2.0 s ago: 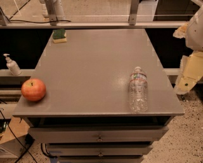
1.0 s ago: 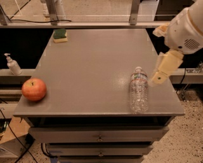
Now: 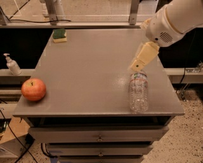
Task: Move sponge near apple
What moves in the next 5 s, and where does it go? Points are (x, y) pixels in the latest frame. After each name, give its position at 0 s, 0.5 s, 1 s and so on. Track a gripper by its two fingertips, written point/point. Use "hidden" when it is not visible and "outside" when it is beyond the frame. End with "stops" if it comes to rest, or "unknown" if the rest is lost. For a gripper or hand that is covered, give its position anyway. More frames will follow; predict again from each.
robot gripper: (131, 70)/(141, 26) (111, 59)/(126, 25) (105, 56)/(121, 25) (102, 55)/(118, 26) (89, 52)/(107, 27) (79, 48)/(96, 27) (71, 45)/(88, 26) (65, 42)/(82, 26) (61, 42)/(78, 26) (58, 43)/(74, 28) (56, 44)/(71, 29)

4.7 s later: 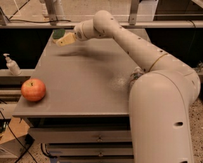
robot gripper: (57, 44)/(73, 29) (55, 44)/(70, 29) (52, 43)/(67, 28) (51, 42)/(65, 27) (50, 42)/(64, 27) (50, 43)/(64, 28) (50, 44)/(64, 29) (52, 43)/(63, 30) (53, 42)/(62, 32) (57, 40)/(62, 33) (59, 37)/(62, 32)

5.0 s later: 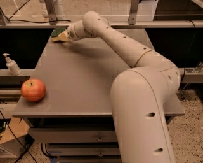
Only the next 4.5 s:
green and yellow sponge: (59, 34) (58, 28) (59, 26) (62, 30) (62, 36) (60, 49) (58, 62) (57, 75) (57, 80) (57, 84)
robot gripper: (59, 37)/(62, 32) (59, 32)/(62, 26) (60, 31)/(64, 24) (64, 34)/(68, 27) (64, 40)/(67, 33) (63, 53)/(66, 45) (63, 66)/(64, 57) (63, 79)/(65, 68) (64, 87)/(67, 72) (64, 93)/(68, 74)

